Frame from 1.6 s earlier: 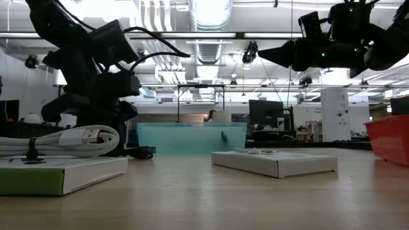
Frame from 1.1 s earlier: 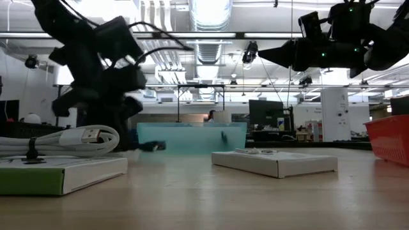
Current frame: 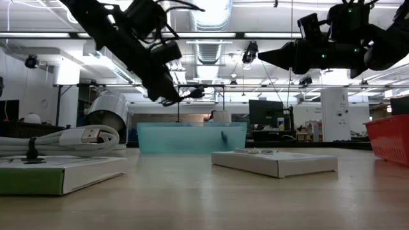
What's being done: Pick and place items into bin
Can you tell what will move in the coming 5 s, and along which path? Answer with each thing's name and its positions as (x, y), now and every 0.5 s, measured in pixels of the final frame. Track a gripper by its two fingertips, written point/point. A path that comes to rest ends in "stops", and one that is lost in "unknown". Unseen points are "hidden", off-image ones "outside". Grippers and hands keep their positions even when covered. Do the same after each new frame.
robot's left gripper: (177, 98)/(177, 98) (179, 117)/(180, 120) (185, 98)/(187, 104) (185, 70)/(183, 67) (169, 47)/(167, 28) (123, 77)/(125, 62) (97, 109)/(97, 96) (91, 134)/(91, 125) (102, 105)/(102, 91) (89, 129)/(87, 121) (95, 133)/(92, 126)

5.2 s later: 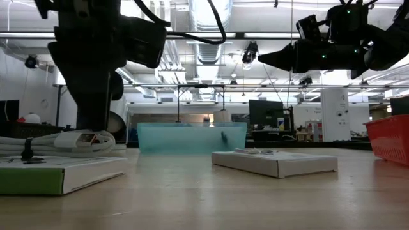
white coiled USB cable: (55, 144) (55, 144) (54, 145) (51, 145) (55, 139) (103, 126) (169, 114) (190, 103) hidden hidden hidden
robot's left gripper: (102, 133)/(100, 127) (103, 134)/(101, 128) (90, 136)/(88, 129) (86, 144)/(83, 138) (64, 137)/(64, 136) (144, 121)/(144, 121) (193, 98)/(193, 98) (198, 96)/(198, 96) (201, 94)/(202, 95) (190, 96)/(191, 95) (165, 73)/(161, 66)

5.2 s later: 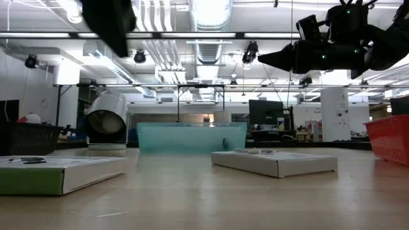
green and white box: (58, 174) (58, 174) (57, 173) (56, 172) (61, 174) (62, 174) (59, 160) (52, 136) (43, 107) (33, 78) (31, 90)
robot's left gripper: (126, 55)/(120, 37) (10, 112)/outside outside outside outside outside outside (16, 96)/(15, 96) (54, 83)/(54, 83) (43, 77)/(43, 77) (32, 96)/(32, 96)

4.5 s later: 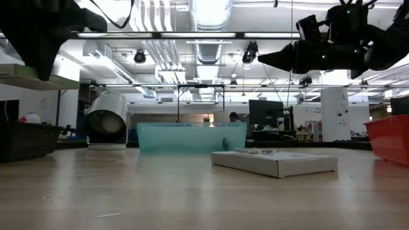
green and white box: (33, 78) (31, 90) (28, 101) (24, 118) hidden hidden hidden hidden hidden hidden hidden
flat white box: (275, 163) (275, 163) (275, 163) (275, 163) (275, 163) (275, 163) (275, 163) (275, 163) (275, 163) (274, 163) (264, 161)
robot's left gripper: (43, 77)/(43, 77) (32, 96)/(32, 96) (29, 105)/(29, 105) (26, 109)/(32, 110) (41, 102)/(52, 103) (181, 41)/(183, 39) (215, 76)/(213, 78) (235, 100)/(225, 104) (247, 125)/(236, 131) (246, 162)/(234, 171) (240, 174)/(237, 176)

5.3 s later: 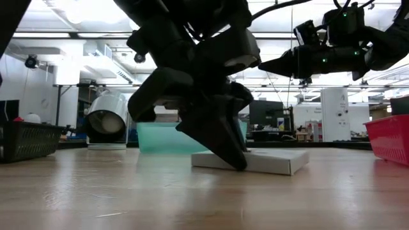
flat white box: (251, 160) (194, 116) (108, 88) (61, 87) (35, 92) (29, 111) (27, 111) hidden hidden hidden hidden
robot's left gripper: (231, 176)/(230, 177) (198, 111)/(198, 111) (118, 93)/(119, 93) (77, 97)/(78, 97) (53, 96)/(54, 96) (42, 112)/(44, 113) (40, 113)/(42, 113) (29, 113)/(39, 115) (29, 102)/(49, 108) outside outside

